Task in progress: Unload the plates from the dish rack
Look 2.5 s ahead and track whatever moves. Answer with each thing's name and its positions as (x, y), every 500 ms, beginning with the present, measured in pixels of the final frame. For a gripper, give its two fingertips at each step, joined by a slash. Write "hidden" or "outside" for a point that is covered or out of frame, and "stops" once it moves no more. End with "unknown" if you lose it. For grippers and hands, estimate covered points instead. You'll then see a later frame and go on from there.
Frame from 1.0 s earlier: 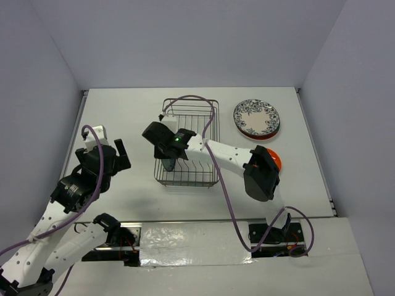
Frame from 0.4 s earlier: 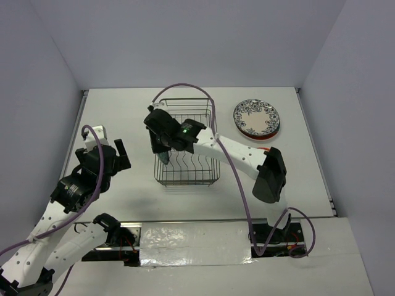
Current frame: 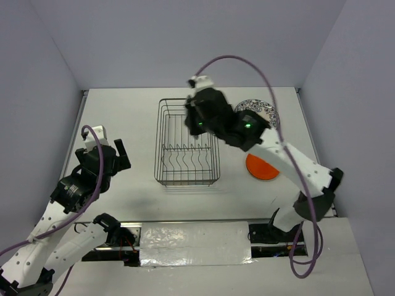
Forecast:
small teal patterned plate: (196, 126) (269, 150) (266, 158) (264, 161) stops
robot's left gripper: (100, 160)/(124, 154) (100, 160)/(124, 154) (100, 160)/(124, 154) (100, 160)/(124, 154) (85, 164)/(109, 154) (82, 164)/(105, 153)
robot's right gripper: (188, 121)/(188, 121) (262, 144)/(262, 144) (256, 154)/(257, 154) (246, 150)/(263, 151) (265, 135)/(290, 139) (283, 158)/(309, 163)

